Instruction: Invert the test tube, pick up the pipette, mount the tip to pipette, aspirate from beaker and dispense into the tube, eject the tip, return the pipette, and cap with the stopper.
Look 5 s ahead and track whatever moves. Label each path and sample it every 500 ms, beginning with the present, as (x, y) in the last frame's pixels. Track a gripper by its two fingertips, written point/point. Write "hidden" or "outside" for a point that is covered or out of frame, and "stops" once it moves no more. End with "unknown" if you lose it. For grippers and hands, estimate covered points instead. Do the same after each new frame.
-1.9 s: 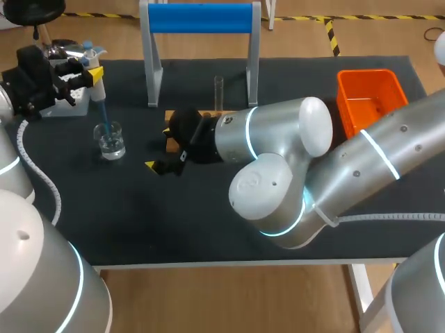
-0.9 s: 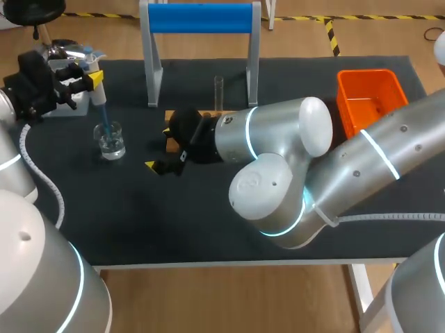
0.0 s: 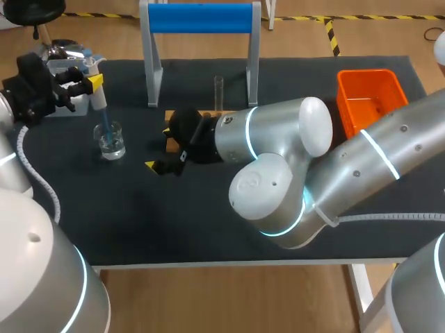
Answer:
robot's right gripper: (146, 164)/(162, 136) (146, 164)/(162, 136) (146, 164)/(162, 136) (147, 162)/(162, 133) (157, 133)/(172, 103) (167, 100)/(179, 69) (159, 70)/(162, 40) (143, 52)/(138, 30) (119, 34)/(118, 31) (100, 33)/(100, 33) (84, 35)/(84, 35)

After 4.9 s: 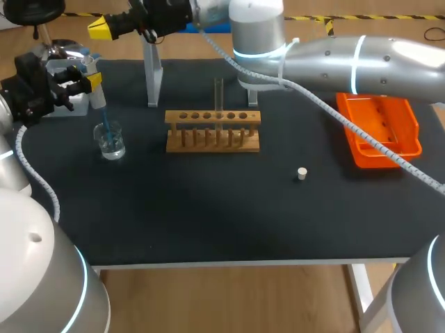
robot's right gripper: (86, 34)/(86, 34) (77, 37)/(77, 37) (73, 41)/(73, 41) (71, 45)/(71, 45) (70, 47)/(70, 47) (71, 50)/(71, 50) (73, 58)/(73, 58) (74, 58)/(73, 57) (97, 53)/(90, 35) (151, 58)/(144, 34) (194, 67)/(191, 44)

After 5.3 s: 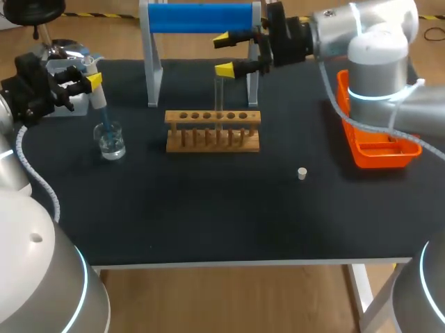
white pipette with blue tip: (96, 91) (96, 91) (96, 91) (96, 91) (96, 91) (96, 91) (96, 91) (96, 90) (96, 88) (96, 87) (95, 82)
robot's left gripper: (94, 69)/(100, 74) (94, 69)/(100, 74) (94, 69)/(100, 74) (94, 69)/(100, 74) (94, 69)/(100, 74) (94, 69)/(100, 74) (94, 69)/(100, 74) (94, 69)/(100, 74) (94, 69)/(100, 74) (94, 67)/(100, 72) (92, 60)/(99, 66)
robot's right gripper: (212, 69)/(210, 46) (229, 85)/(227, 61) (235, 103)/(233, 79) (234, 105)/(230, 81) (226, 107)/(222, 83) (215, 110)/(212, 86) (207, 112)/(205, 87) (207, 112)/(206, 87) stops

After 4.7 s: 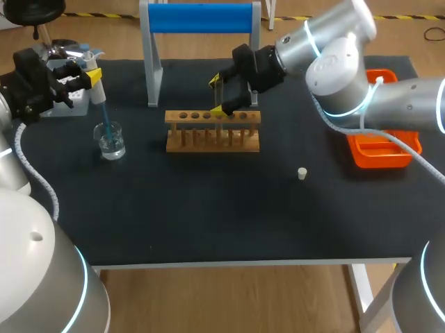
white pipette with blue tip: (96, 86) (95, 79) (99, 69) (116, 45) (144, 13) (173, 0) (197, 0) (212, 1) (217, 2) (218, 4) (217, 6)
robot's left gripper: (93, 64)/(100, 70) (92, 56)/(99, 62) (99, 48)/(106, 55) (116, 16)/(122, 23) outside outside outside outside outside outside outside

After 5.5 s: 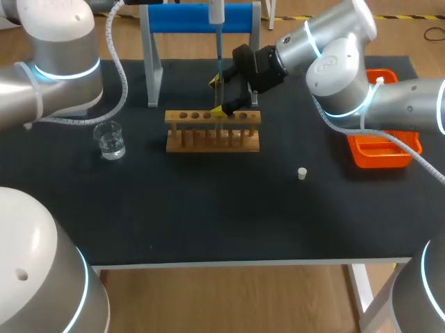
white pipette with blue tip: (216, 8) (213, 10) (211, 8) (211, 8) (213, 9) (216, 10) (213, 10) (214, 12) (215, 16) (215, 20) (216, 23)
robot's left gripper: outside outside outside outside outside outside outside outside outside outside outside/(225, 2)

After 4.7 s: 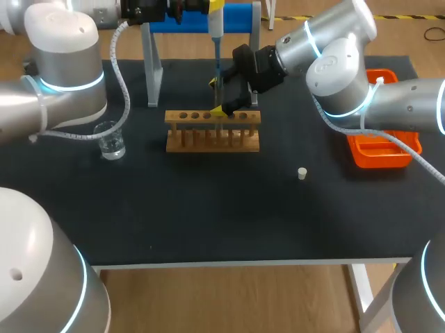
white pipette with blue tip: (216, 21) (216, 24) (217, 27) (219, 28) (218, 30) (218, 32) (218, 34) stops
robot's left gripper: outside outside/(225, 3) outside/(227, 5) (227, 0)/(230, 7) (225, 2)/(229, 9) (225, 5)/(229, 11) (225, 6)/(228, 12) stops
robot's right gripper: (210, 113)/(209, 88) (210, 113)/(209, 88) (210, 113)/(209, 88) (210, 113)/(209, 88) (210, 113)/(209, 88) (210, 113)/(209, 88) (210, 113)/(209, 88) (210, 113)/(209, 88) (210, 113)/(209, 88) (210, 113)/(209, 88) (220, 111)/(219, 86)

